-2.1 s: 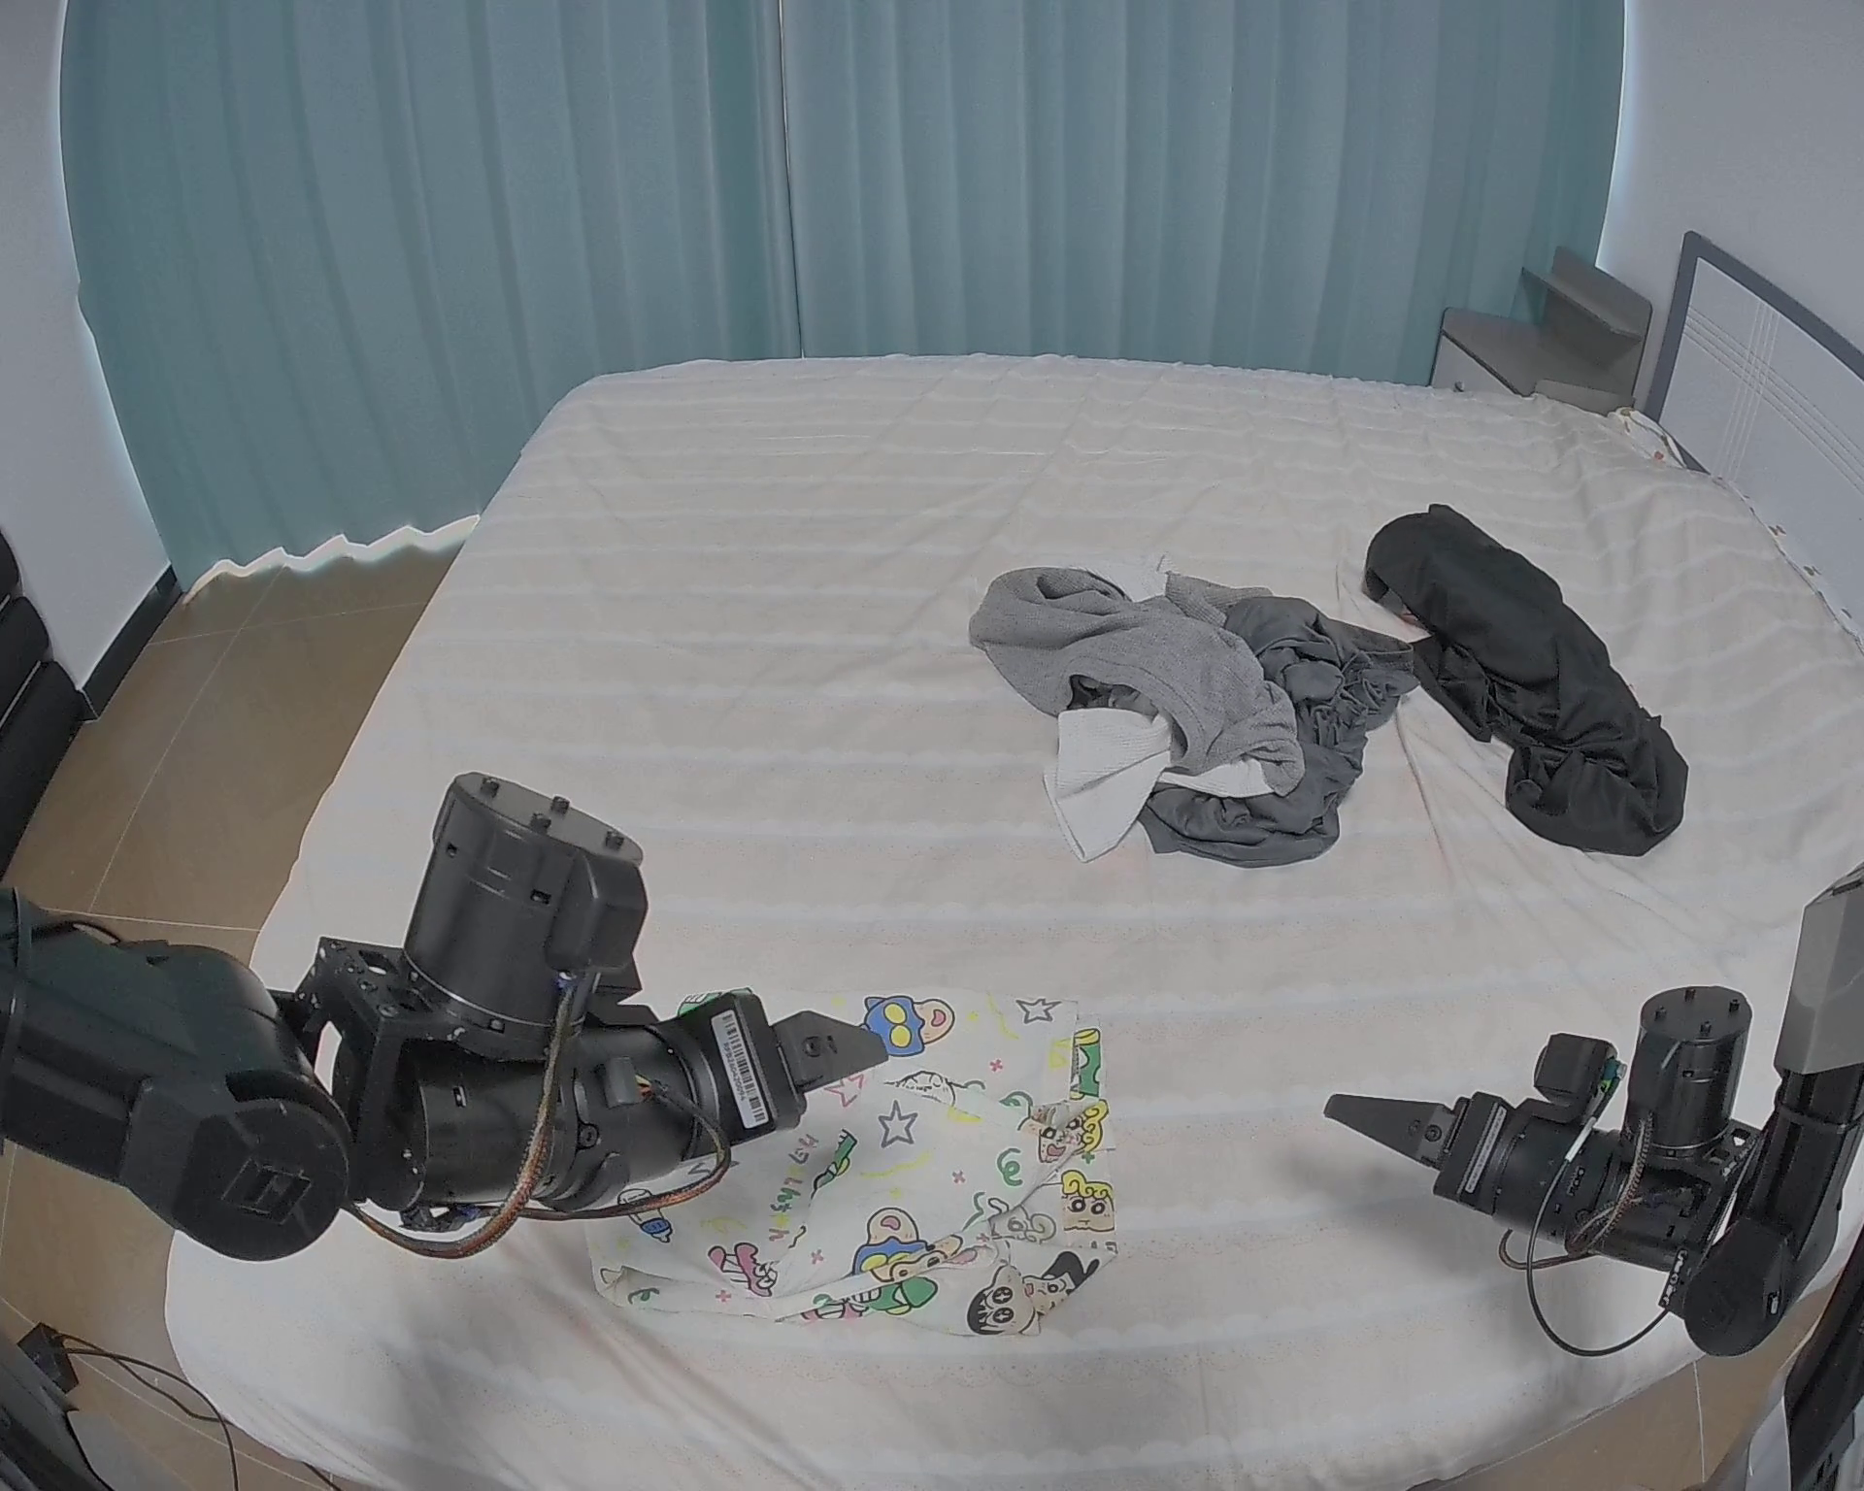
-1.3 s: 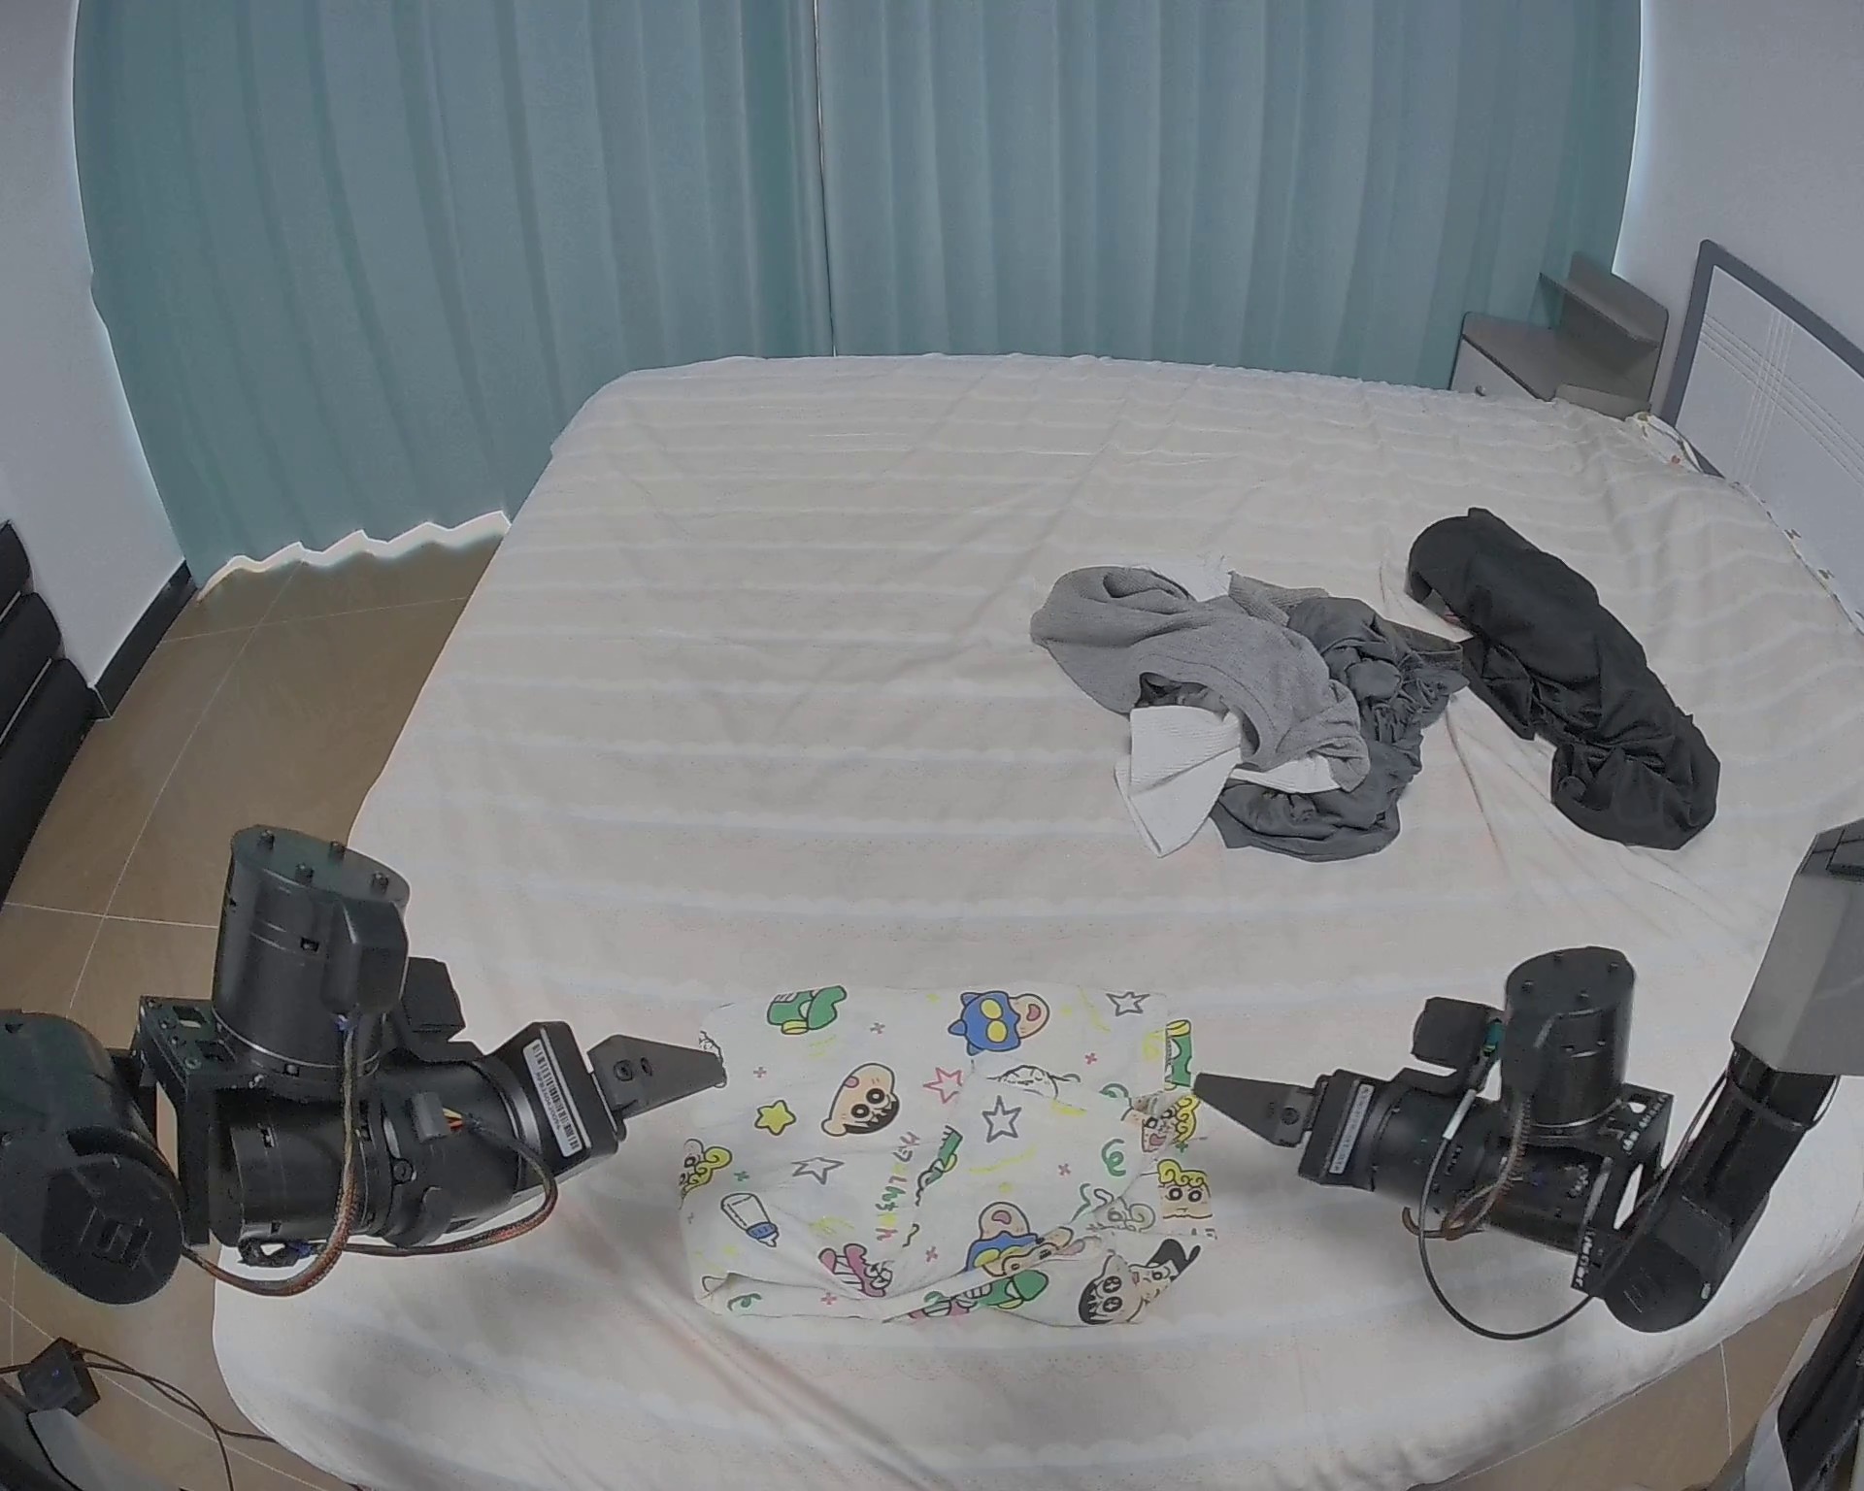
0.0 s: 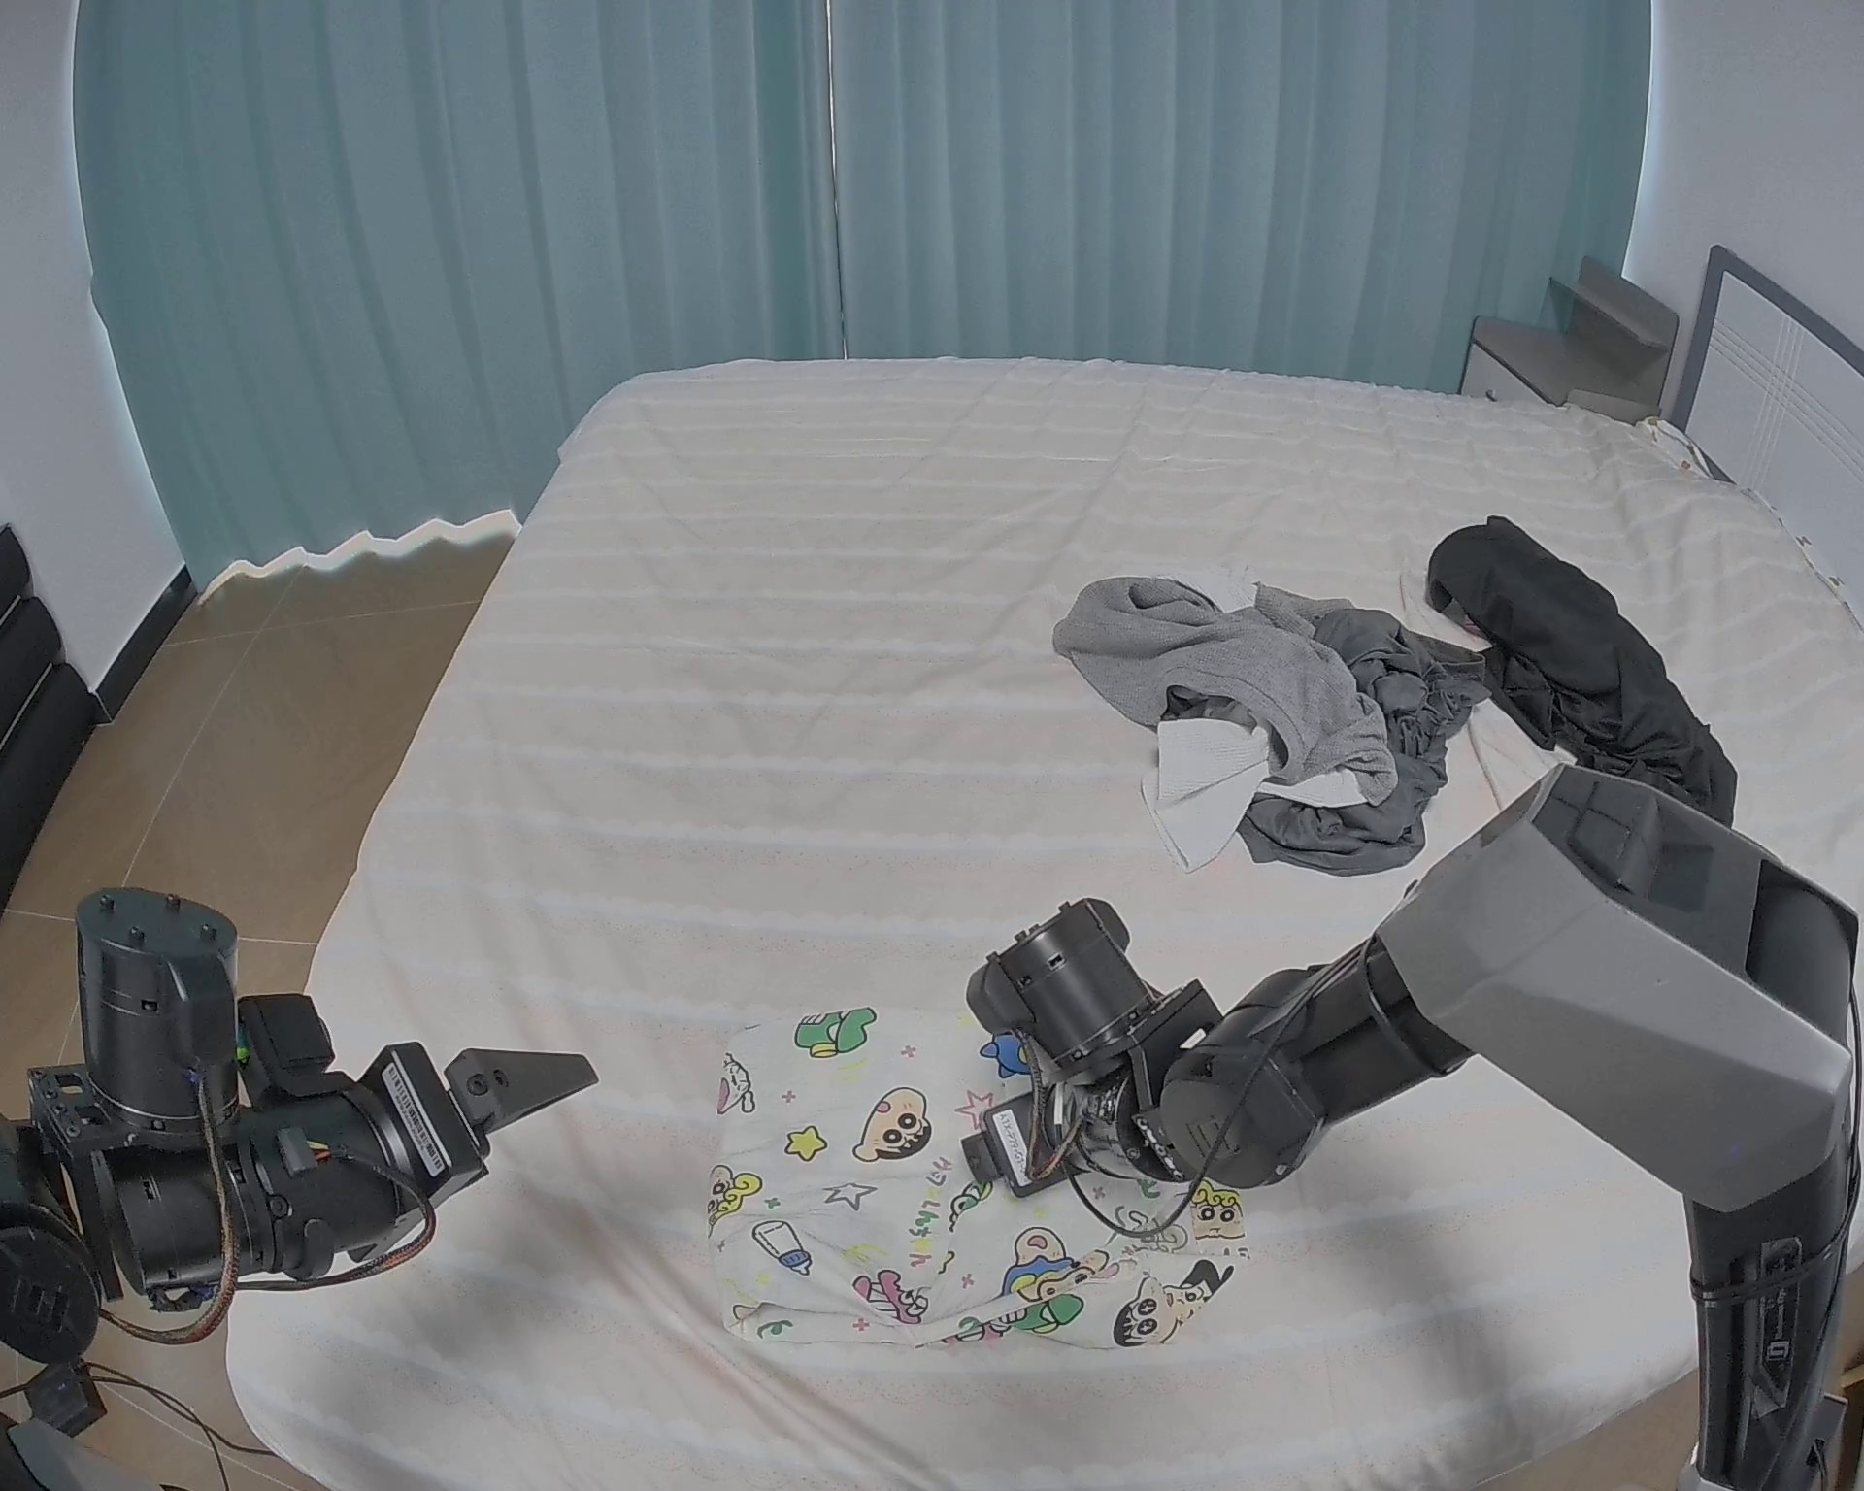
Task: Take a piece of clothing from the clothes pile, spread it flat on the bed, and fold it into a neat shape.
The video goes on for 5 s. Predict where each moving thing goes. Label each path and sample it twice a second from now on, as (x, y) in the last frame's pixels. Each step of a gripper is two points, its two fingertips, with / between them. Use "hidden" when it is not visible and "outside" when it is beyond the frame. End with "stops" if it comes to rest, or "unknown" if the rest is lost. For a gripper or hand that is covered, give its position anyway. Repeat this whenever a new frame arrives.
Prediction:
robot's left gripper: (482, 1164)/(586, 1075) (482, 1165)/(586, 1075) (482, 1166)/(587, 1077) (491, 1174)/(596, 1086) (497, 1184)/(602, 1098) (503, 1194)/(610, 1108) (516, 1217)/(635, 1152) (625, 1174)/(751, 1141) (692, 1187)/(810, 1166) (729, 1178)/(845, 1157) (772, 1187)/(890, 1159)
robot's right gripper: (981, 1141)/(1121, 1084) (1092, 1223)/(1230, 1145) (1188, 1298)/(1326, 1209) (1149, 1270)/(1298, 1216) (1139, 1212)/(1283, 1183) (1170, 1257)/(1312, 1216) (1242, 1275)/(1384, 1232) (1162, 1191)/(1296, 1198) (1126, 1204)/(1249, 1224) (1104, 1168)/(1224, 1194) (1053, 1172)/(1175, 1194)

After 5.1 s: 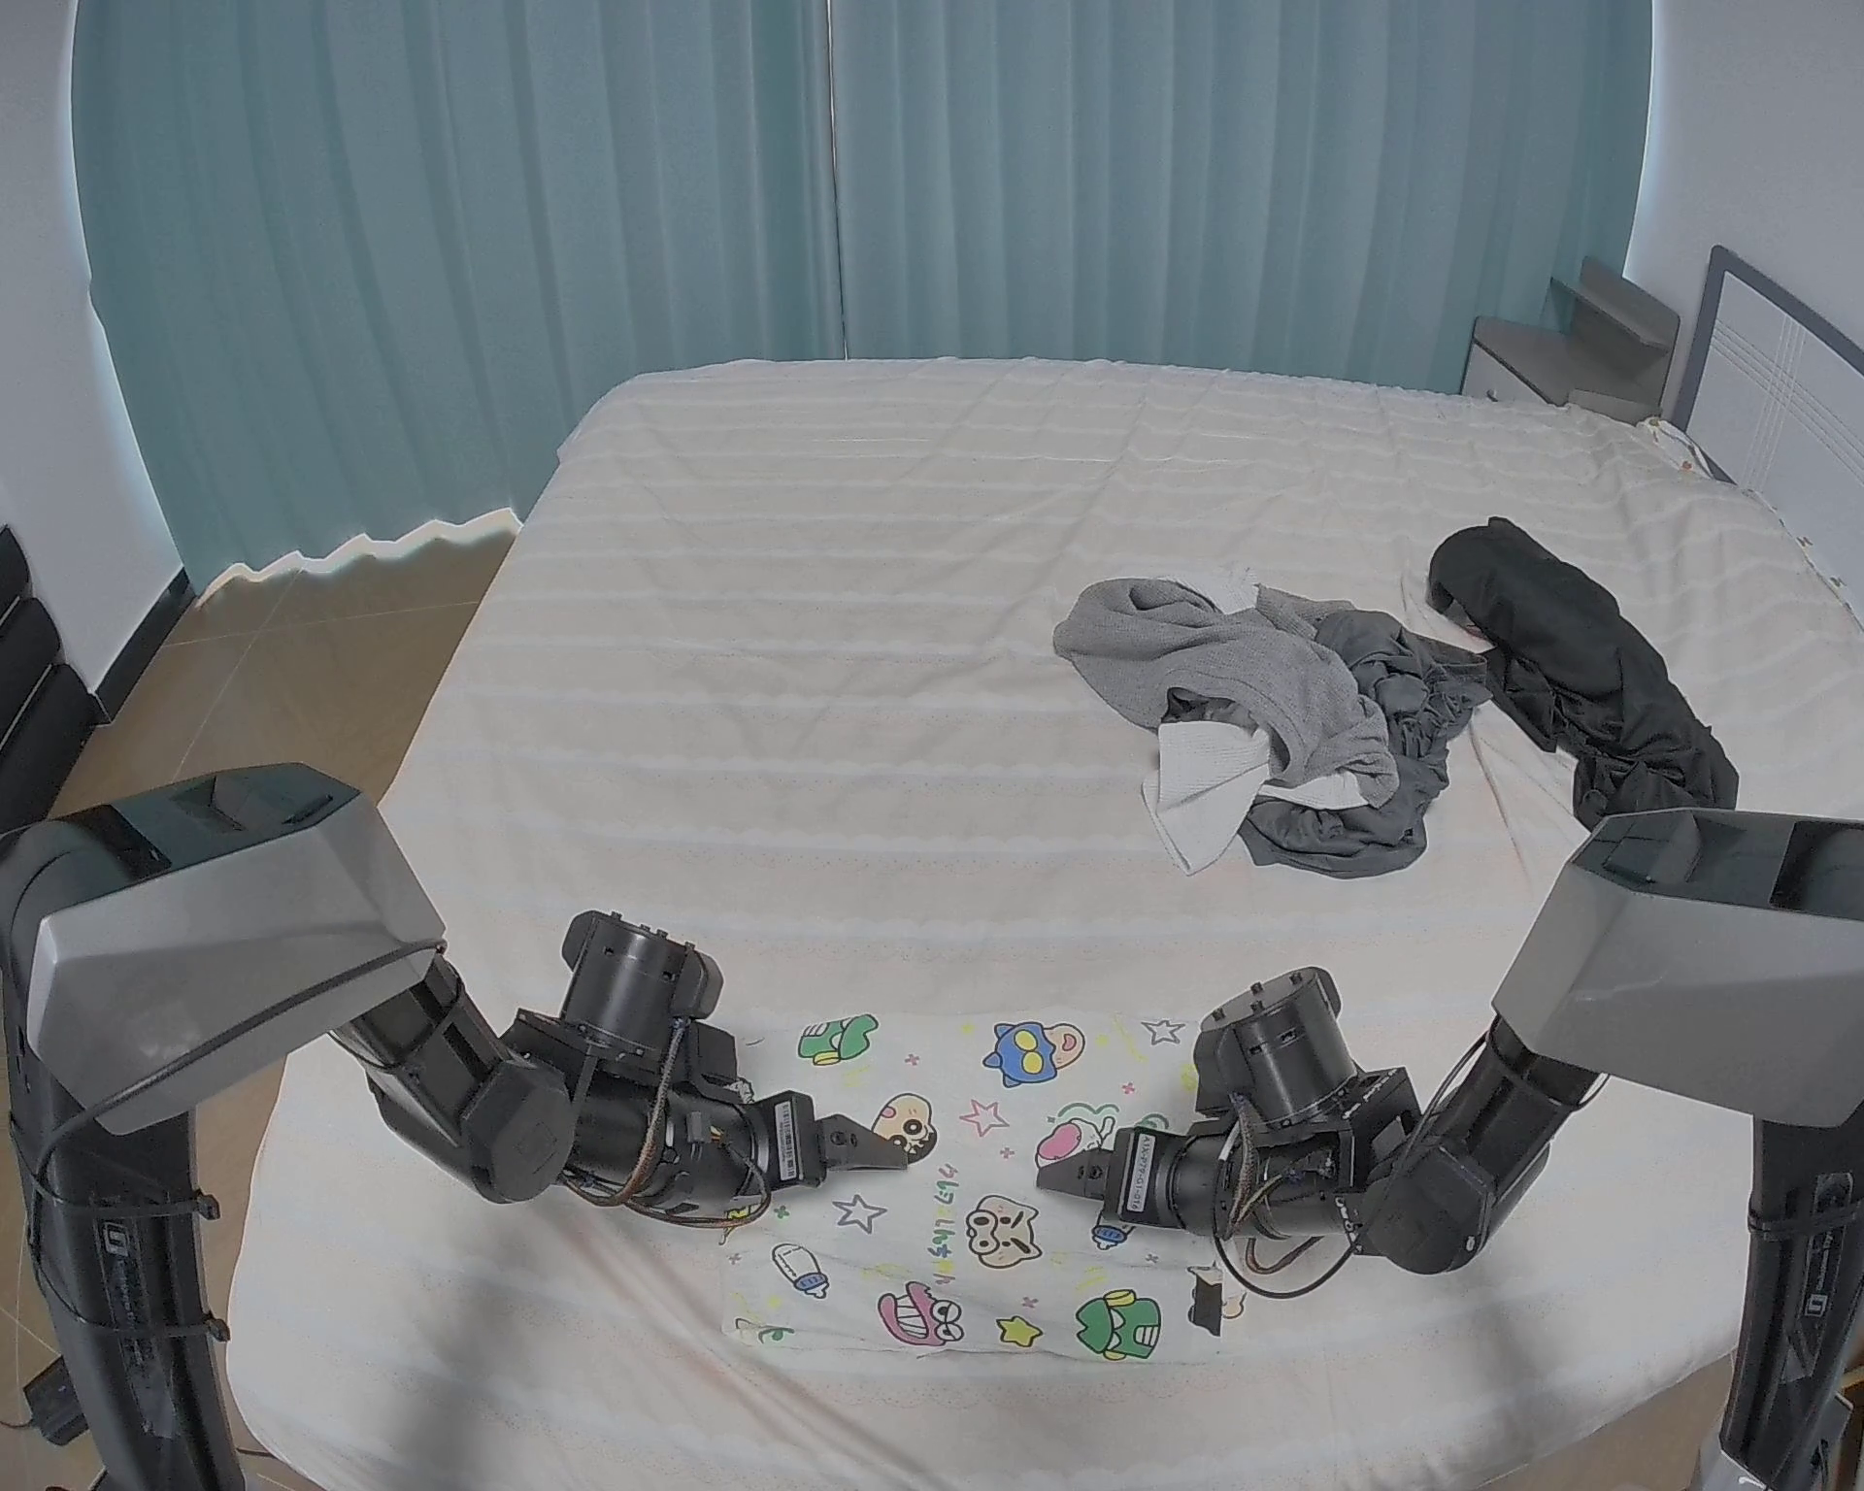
white cartoon-print garment: (982, 1188) (979, 1185) (999, 1168) (1026, 1163) (1050, 1161) (1051, 1177) (1037, 1223) (1024, 1245) (1012, 1260) (1007, 1269) (1005, 1276)
robot's left gripper: (785, 1190)/(899, 1160) (834, 1171)/(844, 1168) (834, 1133)/(844, 1130) (860, 1132)/(871, 1129) (892, 1139)/(903, 1137) (897, 1159)/(909, 1156) (874, 1198)/(885, 1197) (865, 1246)/(876, 1244) (817, 1271)/(874, 1263) (729, 1315)/(874, 1304) (675, 1352)/(825, 1352)
robot's right gripper: (1045, 1176)/(1152, 1196) (1084, 1165)/(1093, 1168) (1109, 1135)/(1119, 1139) (1129, 1114)/(1139, 1118) (1154, 1116)/(1164, 1119) (1158, 1124)/(1168, 1127) (1148, 1183)/(1158, 1186) (1144, 1238)/(1154, 1239) (1115, 1251)/(1194, 1260) (1125, 1277)/(1257, 1287) (1169, 1329)/(1304, 1322)

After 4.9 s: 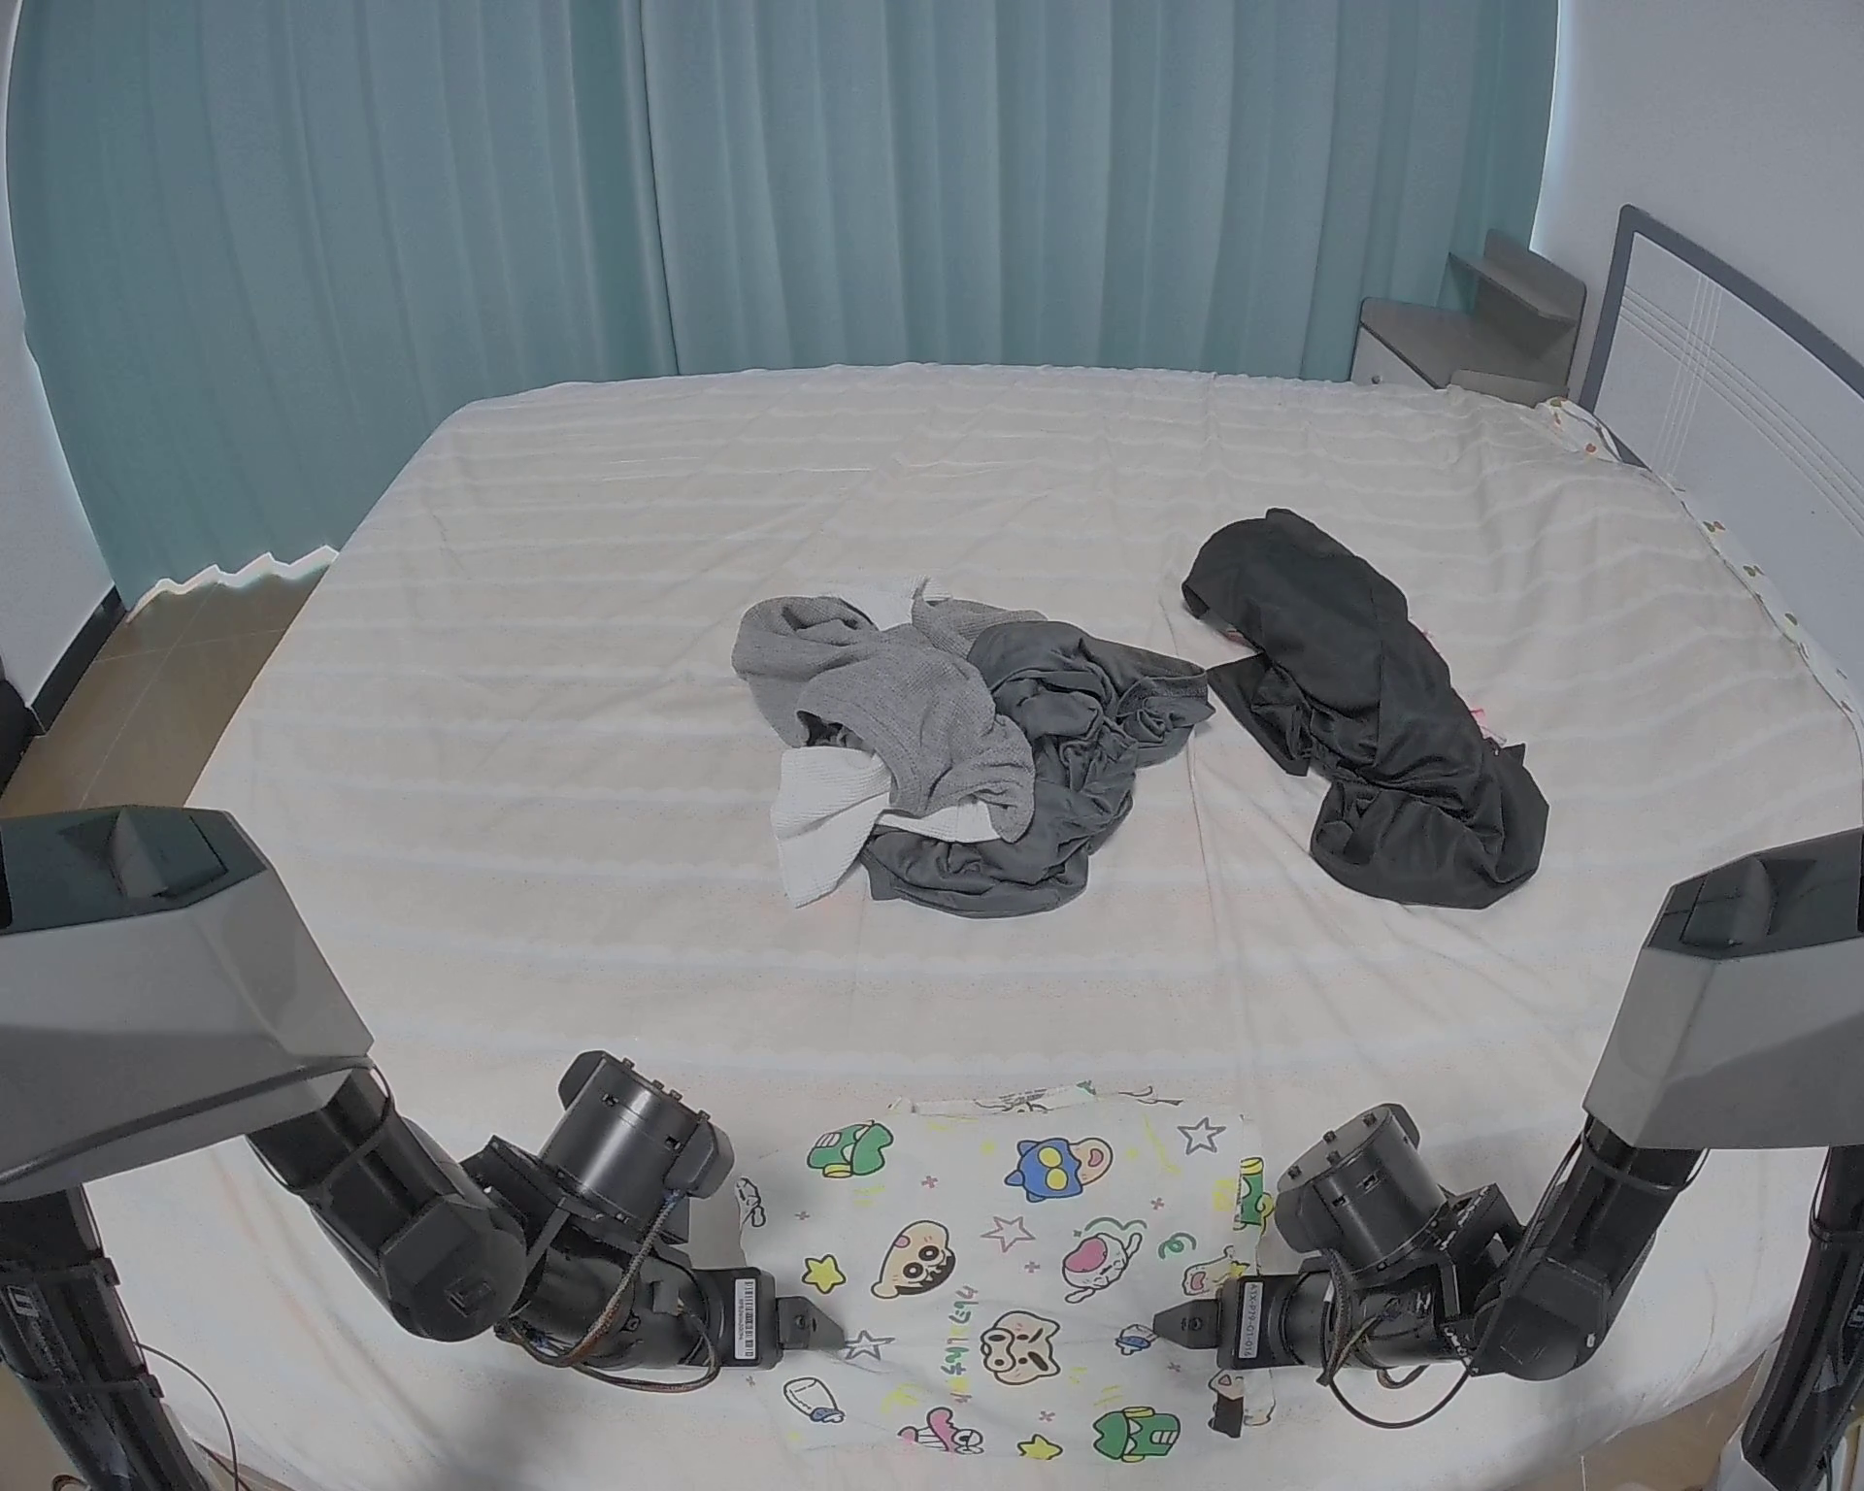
robot's left gripper: (685, 1343)/(833, 1341) (655, 1358)/(805, 1358) (519, 1181)/(665, 1148) (159, 1072)/(264, 1028) outside/(25, 1132) outside/(76, 1192) (50, 1232)/(156, 1248) (107, 1240)/(238, 1310) (96, 1249)/(227, 1315) stops
robot's right gripper: (1164, 1321)/(1299, 1316) (1188, 1325)/(1324, 1318) (1350, 1161)/(1482, 1167) (1699, 1057)/(1800, 1060) (1810, 1147)/outside (1781, 1213)/outside (1743, 1264)/(1843, 1195) (1734, 1270)/(1835, 1197) (1748, 1258)/(1848, 1188) stops

